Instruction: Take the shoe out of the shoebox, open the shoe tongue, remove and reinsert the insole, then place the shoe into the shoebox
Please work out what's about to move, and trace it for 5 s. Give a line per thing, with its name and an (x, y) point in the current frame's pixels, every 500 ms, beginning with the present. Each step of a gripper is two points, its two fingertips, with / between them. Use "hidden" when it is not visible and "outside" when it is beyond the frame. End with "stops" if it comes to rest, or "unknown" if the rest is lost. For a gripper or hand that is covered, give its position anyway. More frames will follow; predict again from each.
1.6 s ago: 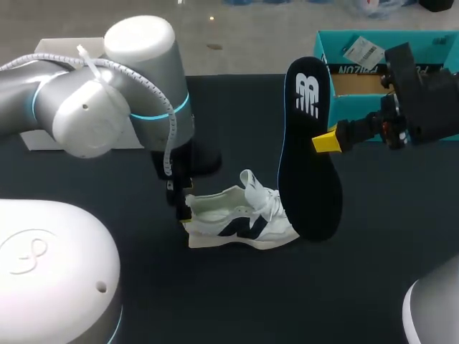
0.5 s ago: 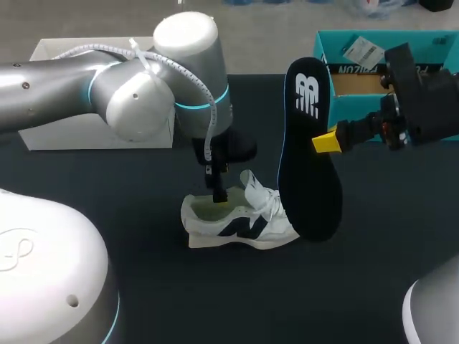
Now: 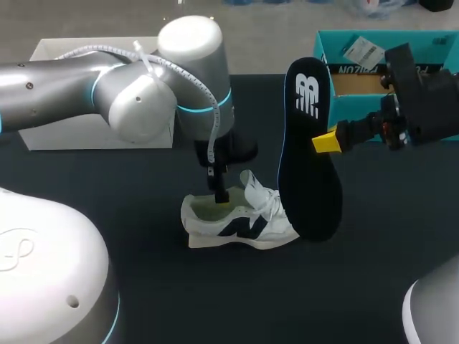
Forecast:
white sneaker: (247, 217) (247, 217) (248, 217) (245, 216) (239, 215) (233, 214) (214, 218) (209, 218) (206, 213) (210, 205) (220, 201)
robot's left gripper: (222, 175)/(224, 204) (234, 177)/(236, 207) (234, 191)/(234, 200) (232, 200)/(232, 202) (223, 203)/(223, 205) (221, 205)/(221, 207) (201, 196)/(200, 198) (204, 191)/(202, 192) (201, 189)/(199, 190) (211, 179)/(209, 179) (225, 176)/(223, 176)

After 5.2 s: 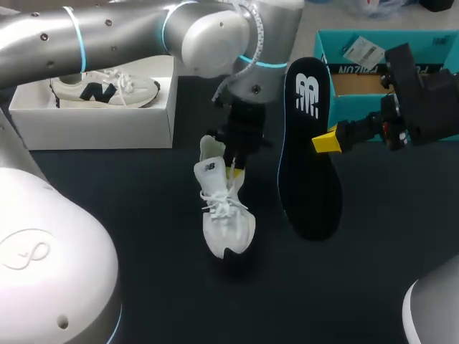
white sneaker: (225, 201) (236, 201) (241, 202) (245, 204) stops
black and blue insole: (309, 151) (309, 151) (309, 151) (309, 151) (309, 151) (326, 129) (330, 111) (334, 94) (337, 66) (323, 62) (305, 57)
robot's left gripper: (231, 178)/(229, 177) (243, 179)/(241, 179) (253, 183)/(251, 182) (276, 180)/(254, 174) (282, 141)/(243, 142) (269, 111)/(232, 120) (260, 103)/(227, 117) (260, 105)/(226, 118) (270, 61)/(241, 85) (277, 35)/(256, 62) (273, 35)/(265, 66)
robot's right gripper: (315, 146)/(316, 145) (315, 146)/(316, 145) (315, 146)/(316, 145) (315, 146)/(316, 145) (315, 146)/(316, 145) (332, 122)/(332, 122) (342, 86)/(343, 86) (340, 82)/(341, 82) (347, 55)/(347, 56) (334, 47)/(334, 47) (315, 41)/(315, 42)

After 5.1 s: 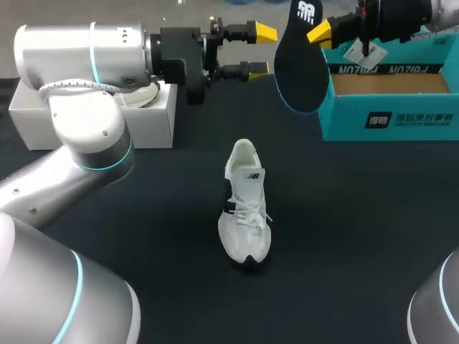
black and blue insole: (301, 56) (294, 54) (286, 52) (279, 49) (274, 50) (269, 51) (265, 42) (263, 35) (260, 28) (259, 36) (263, 52)
robot's left gripper: (275, 37)/(267, 67) (284, 52)/(282, 63) (283, 57)/(283, 59) (273, 56)/(273, 58) (262, 52)/(262, 54) (262, 55)/(262, 58) (259, 41)/(259, 44) (261, 28)/(262, 32) (254, 21)/(255, 24) (251, 22)/(252, 24) (254, 33)/(255, 34)
robot's right gripper: (310, 41)/(310, 42) (293, 41)/(293, 42) (292, 29)/(292, 33) (313, 19)/(314, 50) (336, 40)/(337, 74) (341, 51)/(343, 84) stops

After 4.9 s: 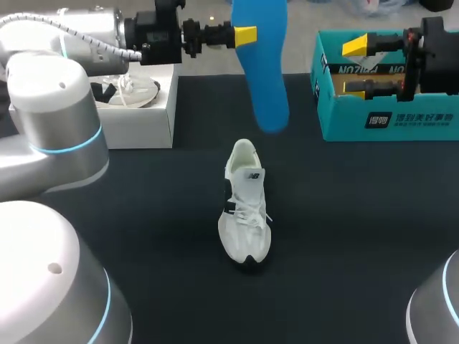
black and blue insole: (263, 49) (264, 63) (266, 75) (268, 85) (271, 91) (278, 87) (282, 87) (283, 94) (285, 98) stops
robot's left gripper: (255, 33)/(255, 34) (255, 41)/(255, 40) (257, 52)/(257, 49) (258, 68)/(258, 65) (263, 71)/(263, 68) (270, 66)/(270, 63) (273, 66)/(273, 63) (274, 75)/(274, 72) (278, 76)/(278, 73) (275, 76)/(275, 74) (273, 74)/(273, 72)
robot's right gripper: (342, 53)/(343, 86) (342, 53)/(343, 86) (342, 53)/(343, 86) (341, 52)/(344, 82) (337, 44)/(354, 66) (334, 38)/(361, 56) (308, 51)/(347, 68) (285, 70)/(334, 74) (261, 64)/(312, 64) (262, 60)/(314, 54) (262, 61)/(314, 57)

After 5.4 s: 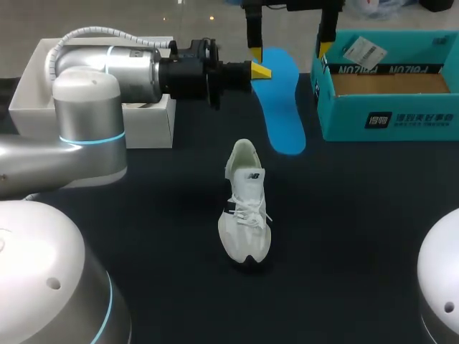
black and blue insole: (279, 100) (280, 97) (275, 97) (270, 96) (267, 93) (263, 91) (265, 95) (265, 96) (264, 93) (261, 84) (259, 77)
robot's left gripper: (270, 79)/(271, 76) (272, 76)/(273, 73) (267, 75)/(267, 73) (263, 74)/(263, 72) (258, 71)/(258, 68) (255, 70)/(254, 67) (257, 72)/(257, 69) (258, 74)/(257, 71) (257, 69)/(257, 67) (255, 67)/(255, 66) (254, 65)/(253, 66)
robot's right gripper: (263, 61)/(315, 57) (270, 44)/(321, 49) (291, 44)/(334, 61) (299, 41)/(330, 66) (297, 60)/(318, 92) (313, 65)/(312, 98) (314, 66)/(305, 98) (312, 66)/(310, 99) stops

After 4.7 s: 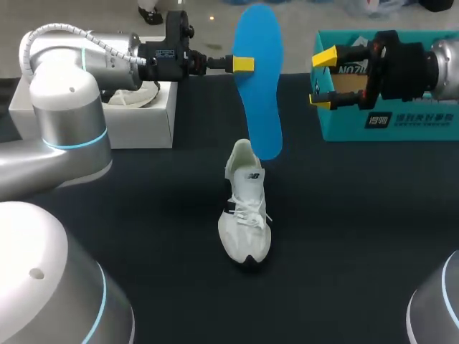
black and blue insole: (260, 78) (258, 77) (260, 70) (261, 73) (261, 66) (261, 65) (270, 70) (284, 70) (290, 68) (290, 68) (288, 65)
robot's left gripper: (253, 65)/(253, 65) (252, 71)/(252, 72) (254, 68)/(254, 70) (255, 72)/(254, 75) (254, 66)/(253, 70) (254, 64)/(253, 67) (264, 75)/(264, 77) (279, 74)/(279, 77) (285, 72)/(285, 75) (263, 63)/(261, 85) (213, 74)/(207, 111)
robot's right gripper: (312, 65)/(310, 98) (312, 65)/(310, 98) (312, 65)/(310, 98) (312, 65)/(310, 98) (312, 65)/(310, 98) (312, 65)/(310, 98) (311, 65)/(308, 98) (293, 68)/(294, 88) (290, 80)/(290, 82) stops

